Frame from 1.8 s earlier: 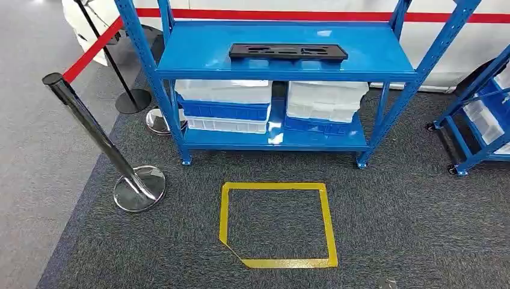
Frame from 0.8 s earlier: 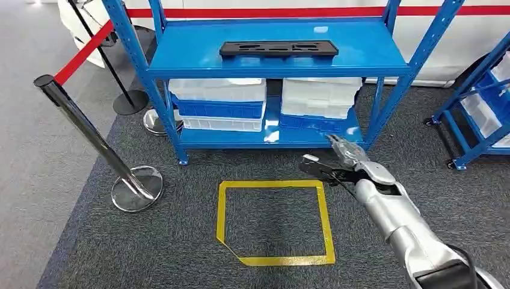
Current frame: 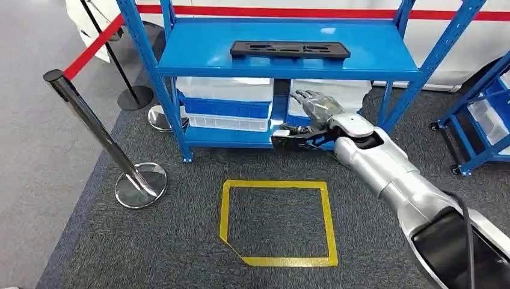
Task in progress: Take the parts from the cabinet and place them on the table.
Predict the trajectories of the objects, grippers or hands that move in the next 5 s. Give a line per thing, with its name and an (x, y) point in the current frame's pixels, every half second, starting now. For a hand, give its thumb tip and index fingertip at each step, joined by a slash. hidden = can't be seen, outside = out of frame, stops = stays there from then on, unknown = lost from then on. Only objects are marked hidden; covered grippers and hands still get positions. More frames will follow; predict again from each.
black license plate holder: (290, 50) (300, 51) (296, 51) (303, 52) (300, 52) (304, 56) (303, 64) (306, 71) (309, 78) (307, 87) (305, 95)
right robot hand: (282, 126)/(292, 94) (274, 123)/(285, 91) (282, 117)/(294, 86) (288, 117)/(303, 90) (293, 116)/(308, 89) (299, 114)/(316, 87) (304, 112)/(322, 85) (298, 113)/(315, 85) (289, 117)/(305, 88) (282, 122)/(298, 93) (276, 127)/(290, 97)

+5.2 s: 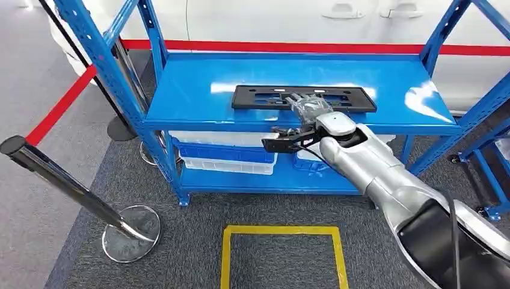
black license plate holder: (304, 98) (305, 111) (306, 123) (308, 124) (305, 125) (301, 125) (310, 125) (319, 125) stops
right robot hand: (273, 129)/(287, 99) (281, 130)/(296, 102) (288, 130)/(304, 105) (285, 135)/(300, 109) (283, 141)/(297, 114) (284, 148)/(295, 120) (286, 153)/(294, 123) (289, 159)/(293, 127) (285, 148)/(290, 116) (276, 127)/(287, 96) (280, 131)/(291, 104)

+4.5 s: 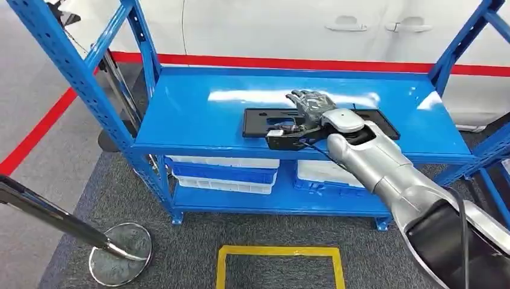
black license plate holder: (320, 124) (322, 127) (323, 129) (321, 131) (320, 134) (318, 136) (321, 133) (325, 130) (329, 117) (338, 62) (347, 6)
right robot hand: (276, 127)/(287, 96) (280, 131)/(291, 104) (284, 136)/(296, 112) (292, 141)/(299, 120) (301, 146)/(303, 129) (309, 152)/(307, 137) (313, 147)/(310, 130) (317, 141)/(313, 124) (322, 128)/(317, 108) (330, 81)/(323, 55) (338, 34)/(328, 3)

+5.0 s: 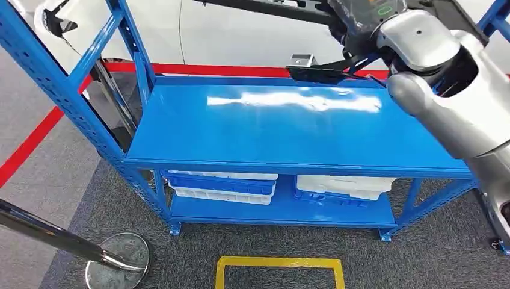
black license plate holder: (347, 6) (375, 20) (379, 30) (385, 40) (385, 49) (381, 68) stops
right robot hand: (338, 34)/(328, 3) (363, 44)/(355, 13) (366, 54)/(358, 25) (371, 61)/(364, 33) (372, 69)/(365, 42) (366, 86)/(359, 61) (369, 86)/(362, 60) stops

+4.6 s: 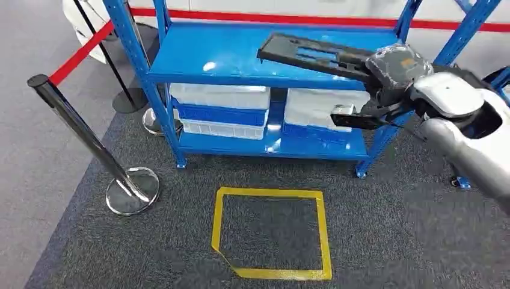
black license plate holder: (384, 68) (385, 67) (386, 66) (358, 59) (335, 44) (332, 38) (342, 40) (348, 37) (364, 31) (373, 24) (386, 18)
right robot hand: (371, 88)/(365, 61) (370, 86)/(363, 61) (369, 85)/(361, 60) (344, 76)/(334, 53) (323, 63)/(311, 39) (320, 59)/(307, 33) (329, 61)/(315, 35) (334, 57)/(321, 32) (347, 51)/(335, 26) (355, 45)/(343, 19) (367, 39)/(356, 13)

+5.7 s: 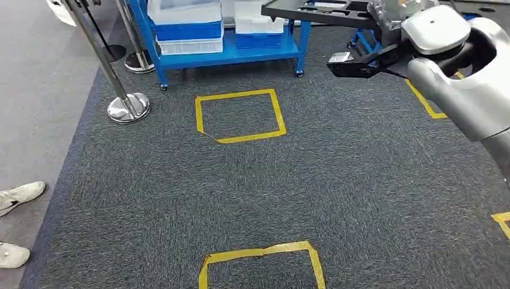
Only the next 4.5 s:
black license plate holder: (401, 12) (413, 5) hidden hidden hidden hidden hidden hidden hidden hidden
right robot hand: (380, 34)/(369, 7) (394, 27)/(383, 2) outside outside outside outside outside outside outside outside

